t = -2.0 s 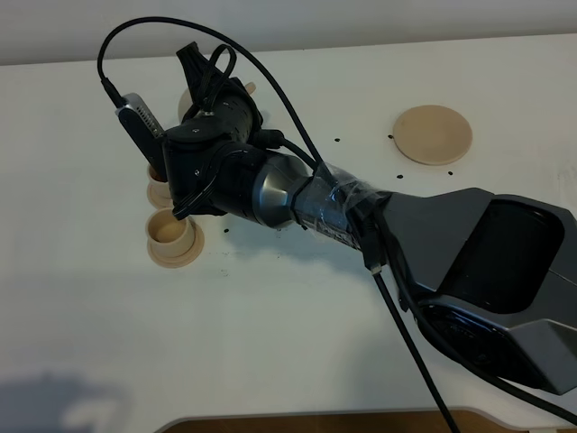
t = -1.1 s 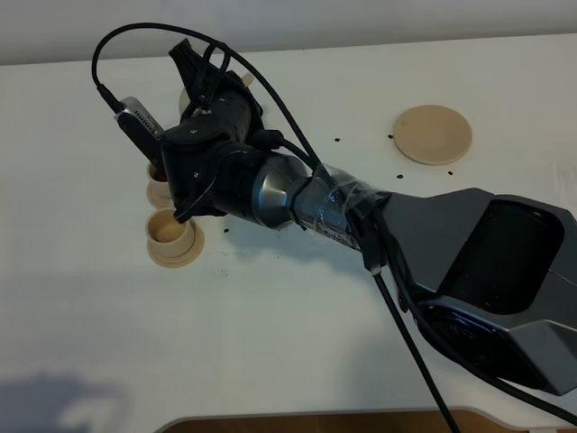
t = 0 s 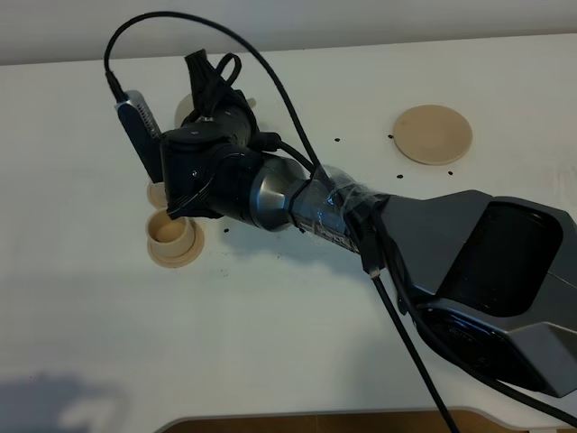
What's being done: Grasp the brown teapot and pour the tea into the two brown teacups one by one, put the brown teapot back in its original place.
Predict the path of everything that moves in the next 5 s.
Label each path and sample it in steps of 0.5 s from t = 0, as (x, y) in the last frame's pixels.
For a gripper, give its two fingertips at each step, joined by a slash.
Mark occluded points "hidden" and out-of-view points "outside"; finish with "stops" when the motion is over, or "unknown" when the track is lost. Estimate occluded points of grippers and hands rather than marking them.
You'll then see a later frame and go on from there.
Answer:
brown teapot: (209, 123) hidden (227, 158) (222, 158) (224, 155) (222, 149) (227, 185) (235, 218) (232, 209) (227, 201) (225, 204)
black robot gripper: (247, 112)/(241, 102) (260, 145)/(259, 134) (264, 167)/(267, 157) (259, 176)/(264, 166) (262, 175)/(267, 165) (262, 168)/(267, 158) (267, 199)/(271, 188) (274, 226)/(276, 215) (272, 215)/(273, 204) (267, 204)/(267, 193) (265, 205)/(263, 194)

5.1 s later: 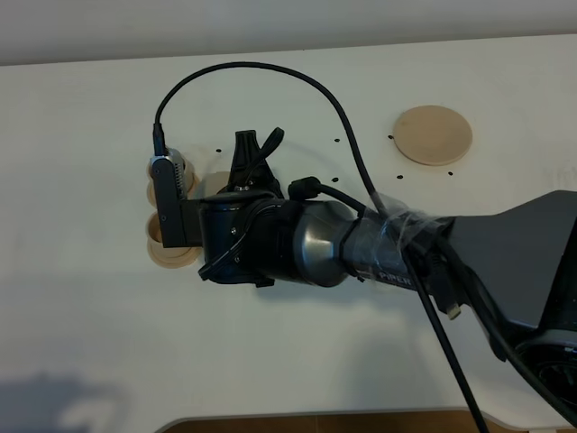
brown teapot: (225, 205) (217, 199) (210, 194) (211, 189) (208, 185) (203, 184) (201, 183) (195, 182) (190, 178) (188, 172) (188, 169)
black robot gripper: (264, 205)/(261, 194) (258, 195)/(254, 185) (252, 186)/(246, 176) (252, 178)/(245, 168) (249, 170)/(241, 161) (243, 167)/(234, 159) (238, 164)/(229, 156) (229, 161)/(219, 154) (222, 155)/(211, 148) (217, 146)/(206, 140) (217, 143)/(206, 136)

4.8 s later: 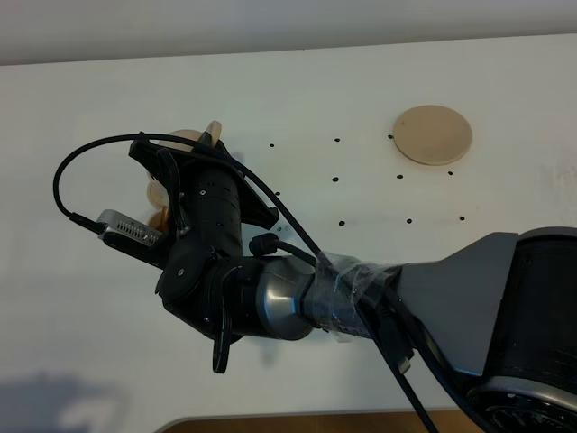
brown teapot: (187, 169) (189, 169) (191, 169) (201, 173) (224, 181) (237, 206) (229, 227) (277, 174) (350, 138) (425, 110) (437, 114)
black robot gripper: (216, 143)/(205, 136) (218, 143)/(207, 137) (221, 143)/(210, 137) (235, 153)/(225, 146) (263, 175)/(259, 165) (276, 216)/(279, 206) (265, 246)/(271, 237) (308, 197)/(315, 189) (375, 164)/(384, 157) (443, 139)/(454, 134) (453, 143)/(465, 139)

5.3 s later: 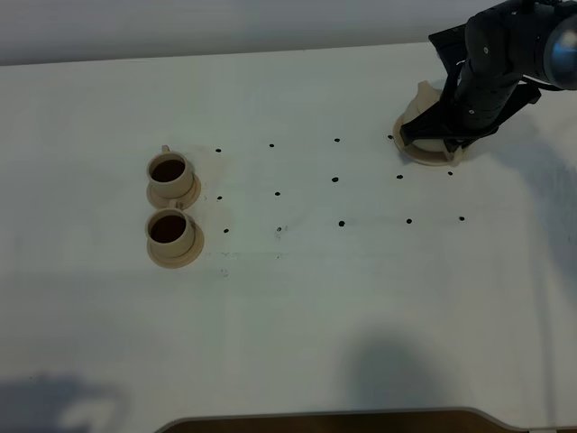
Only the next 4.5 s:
black robot gripper: (450, 151)/(463, 147) (444, 156)/(473, 148) (469, 173)/(516, 160) (503, 251)/(552, 236) outside outside outside outside outside outside

